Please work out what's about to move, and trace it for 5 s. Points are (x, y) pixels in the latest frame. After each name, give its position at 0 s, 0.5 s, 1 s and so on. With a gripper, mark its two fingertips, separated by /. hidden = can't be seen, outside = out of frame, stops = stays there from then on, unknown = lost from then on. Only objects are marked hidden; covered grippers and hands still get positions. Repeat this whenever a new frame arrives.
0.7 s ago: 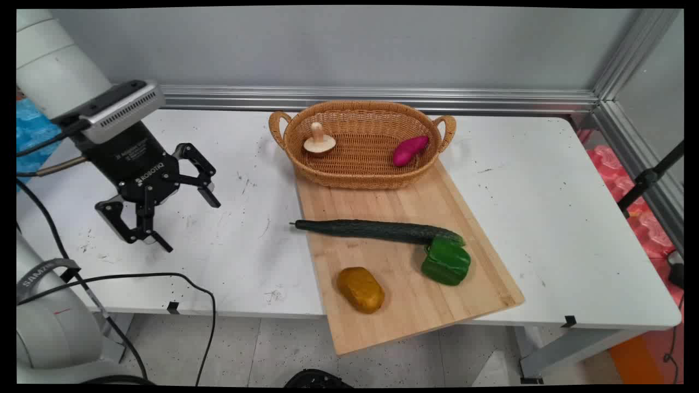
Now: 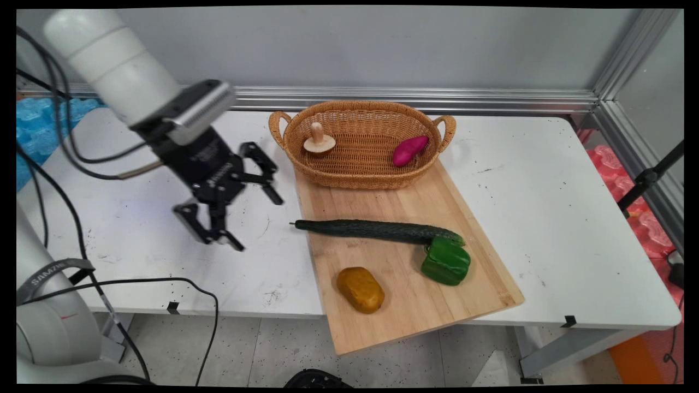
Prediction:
yellow-brown potato: (360, 289) (360, 289) (360, 289) (360, 289) (361, 290) (357, 255) (352, 215) (349, 163) (346, 110) (345, 103) (347, 117)
black robot gripper: (241, 249)/(281, 202) (282, 270)/(318, 225) (323, 291)/(355, 249) (337, 304)/(368, 263) (348, 302)/(370, 275) (345, 267)/(362, 240) (340, 227)/(353, 199) (342, 175)/(347, 150) (345, 122)/(342, 102) (346, 113)/(340, 95) (350, 125)/(344, 109)

